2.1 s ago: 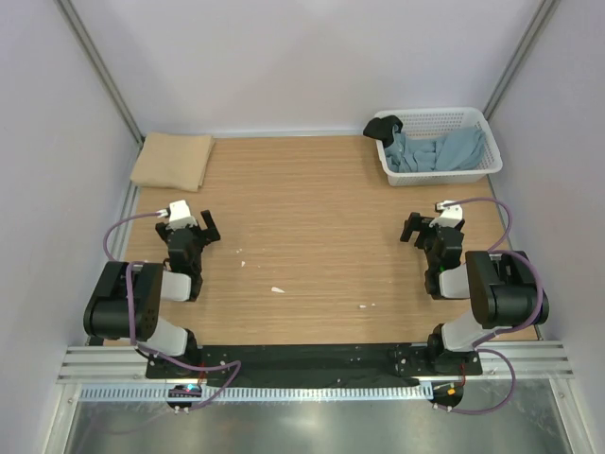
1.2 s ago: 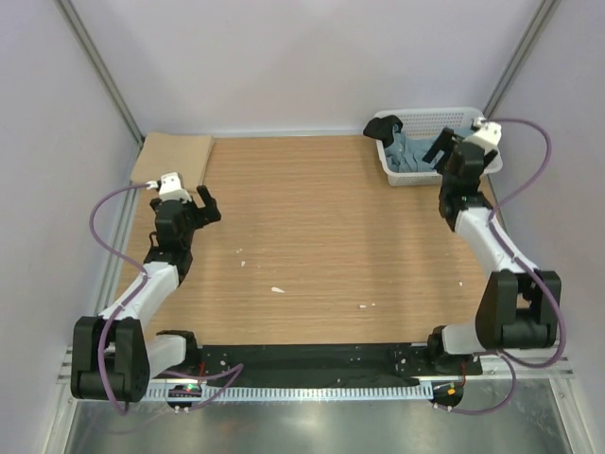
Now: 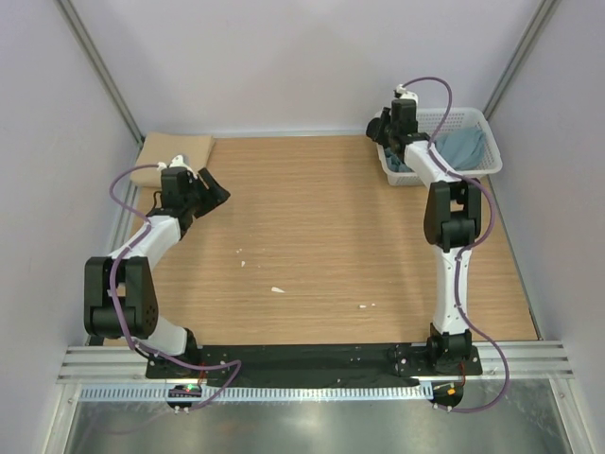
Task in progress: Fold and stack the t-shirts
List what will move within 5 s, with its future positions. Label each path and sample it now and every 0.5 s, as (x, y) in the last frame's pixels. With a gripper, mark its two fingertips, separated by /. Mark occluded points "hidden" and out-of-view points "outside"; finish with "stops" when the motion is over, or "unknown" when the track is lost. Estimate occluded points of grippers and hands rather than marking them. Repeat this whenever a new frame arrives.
black t-shirt: (389, 135) (395, 118) (421, 86) (470, 85) (430, 137) (345, 233) (336, 241) (338, 241) (324, 218) (311, 189) (308, 174)
robot's left gripper: (213, 202)/(228, 193) (222, 201)/(232, 194) (233, 210)/(243, 202) (237, 213)/(249, 203) (222, 204)/(241, 193) (222, 225)/(242, 216) (236, 258)/(257, 247) (238, 272)/(253, 264) (235, 226)/(235, 226) (211, 214)/(211, 214) (206, 173)/(206, 173)
robot's right gripper: (375, 135)/(382, 136) (398, 85)/(398, 85) outside outside (406, 32)/(407, 34) (354, 257)/(376, 260) (347, 195)/(370, 197) (351, 209)/(360, 209) (360, 175)/(360, 175) (417, 110)/(417, 110) (381, 90)/(381, 90)

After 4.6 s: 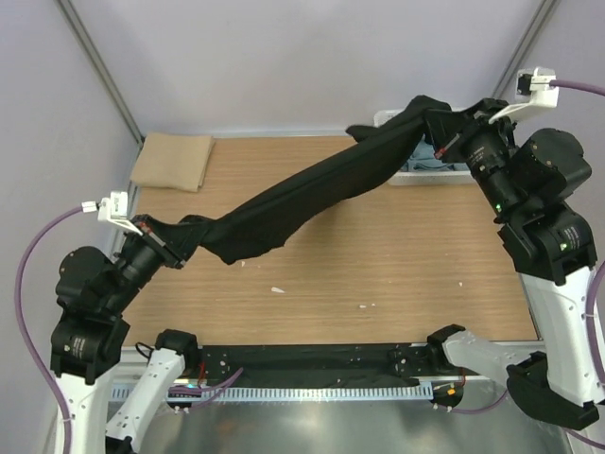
black t-shirt: (312, 185) (307, 169) (302, 153) (284, 197) (279, 208) (279, 208) (279, 208) stops
robot's left gripper: (207, 219)/(207, 219) (207, 142)/(207, 142) (188, 144)/(188, 144) (213, 287)/(226, 276) (223, 250)/(236, 243) (217, 240)/(229, 234) (217, 242)/(229, 236) (216, 263)/(228, 256) (217, 266)/(227, 259) (204, 269)/(222, 256) (207, 286)/(219, 276)
robot's right gripper: (426, 109)/(426, 109) (372, 79)/(372, 79) (400, 81)/(400, 81) (391, 262)/(413, 270) (373, 232)/(383, 235) (365, 232)/(373, 234) (375, 242)/(375, 242) (387, 271)/(407, 279) (388, 264)/(393, 270) (385, 264)/(387, 268) (388, 266)/(388, 266)

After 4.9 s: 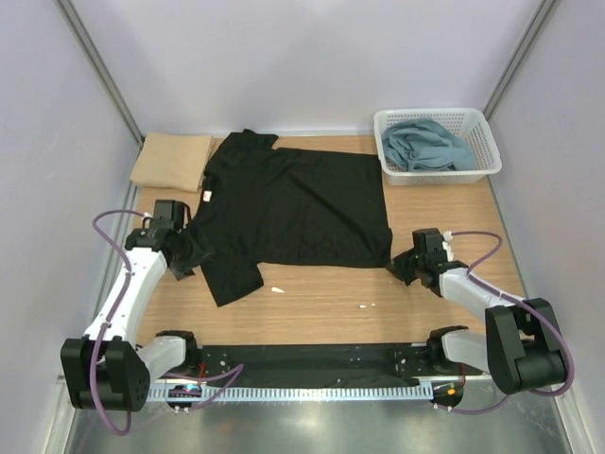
black t-shirt: (282, 212) (282, 212) (283, 206) (283, 190) (283, 175) (280, 178) (269, 215) (292, 230) (342, 227) (347, 229) (342, 236)
robot's left gripper: (195, 271)/(213, 258) (214, 310)/(224, 297) (217, 307)/(224, 297) (225, 298)/(225, 298) (200, 162)/(200, 162) (150, 113)/(150, 113) (111, 79)/(111, 79) (266, 148)/(266, 148) (275, 141)/(275, 141) (290, 178)/(290, 178) (302, 221)/(302, 221)
robot's right gripper: (387, 265)/(387, 265) (390, 266)/(390, 266) (391, 266)/(391, 266) (391, 265)/(391, 265) (395, 202)/(395, 202) (418, 167)/(418, 167) (423, 160)/(423, 160) (400, 209)/(400, 209) (410, 197)/(410, 197) stops

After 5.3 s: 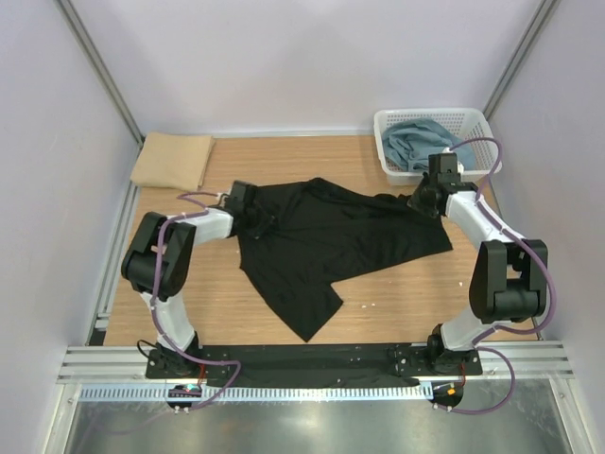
black t-shirt: (326, 242) (283, 266) (276, 273) (282, 269) (287, 266) (317, 273) (326, 258) (277, 144) (281, 182) (298, 214) (314, 243)
robot's left gripper: (275, 228)/(275, 228) (222, 253)/(222, 253) (180, 159)/(180, 159) (8, 174)/(8, 174) (225, 85)/(225, 85) (262, 172)/(262, 172) (262, 146)/(262, 146) (167, 37)/(167, 37) (81, 34)/(81, 34) (160, 36)/(160, 36) (240, 147)/(240, 147)
robot's right gripper: (412, 208)/(412, 208) (378, 233)/(378, 233) (395, 215)/(395, 215) (464, 220)/(464, 220) (394, 175)/(394, 175) (414, 212)/(414, 212) (421, 198)/(421, 198) (420, 163)/(420, 163) (481, 171)/(481, 171) (439, 162)/(439, 162) (412, 197)/(412, 197)

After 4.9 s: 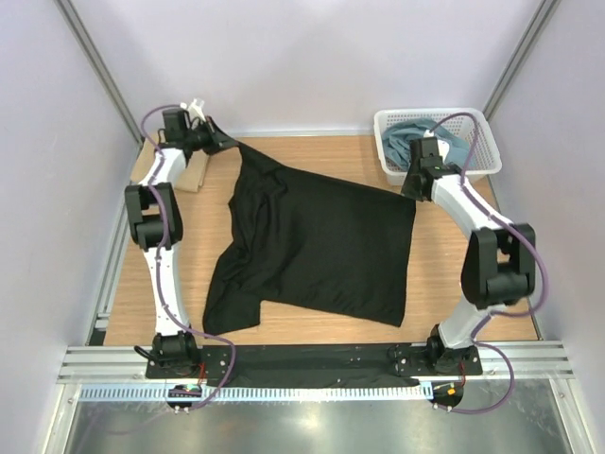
black t-shirt: (314, 242) (316, 247) (317, 248) (317, 248) (314, 248) (304, 249) (298, 250) (297, 251) (296, 251) (287, 251) (279, 250)
robot's left gripper: (237, 142)/(237, 142) (228, 139)/(243, 134) (244, 218)/(260, 218) (236, 245)/(251, 245) (235, 251)/(242, 251) (206, 247)/(206, 247) (187, 253)/(198, 249) (219, 196)/(221, 195) (225, 201)/(226, 200) (198, 215)/(202, 213) (205, 207)/(211, 204)
robot's right gripper: (412, 195)/(412, 195) (415, 192)/(434, 197) (373, 224)/(393, 226) (365, 274)/(381, 275) (369, 277)/(376, 277) (378, 283)/(378, 283) (380, 278)/(393, 280) (389, 207)/(394, 209) (393, 201)/(399, 203) (377, 199)/(400, 202) (374, 193)/(377, 193)

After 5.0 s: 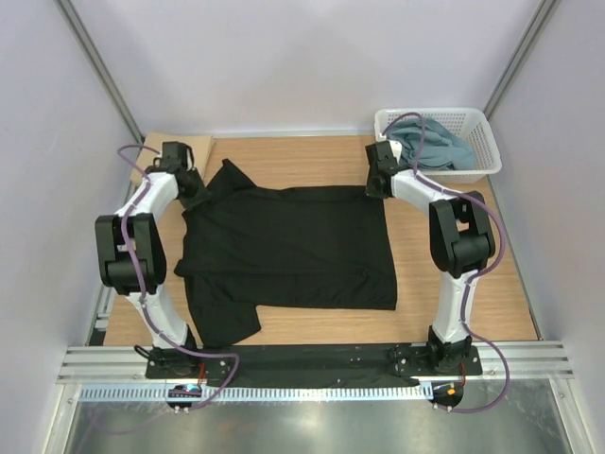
black t-shirt: (279, 250) (280, 249) (281, 248) (282, 248) (282, 248) (282, 248) (282, 248) (283, 246) (283, 246) (283, 246) (289, 231)
robot's left gripper: (205, 207)/(211, 204) (253, 242)/(257, 240) (259, 246)/(263, 245) (245, 188)/(251, 185) (236, 177)/(237, 176) (232, 182)/(239, 178) (241, 182)/(241, 182) (257, 160)/(259, 159) (244, 141)/(254, 137) (239, 182)/(245, 180) (248, 160)/(257, 156)
robot's right gripper: (374, 193)/(377, 193) (368, 197)/(369, 197) (366, 166)/(369, 167) (351, 163)/(364, 165) (355, 197)/(364, 198) (355, 199)/(363, 200) (355, 200)/(363, 201) (356, 203)/(364, 204) (357, 204)/(365, 205) (353, 189)/(364, 190) (355, 170)/(373, 172)

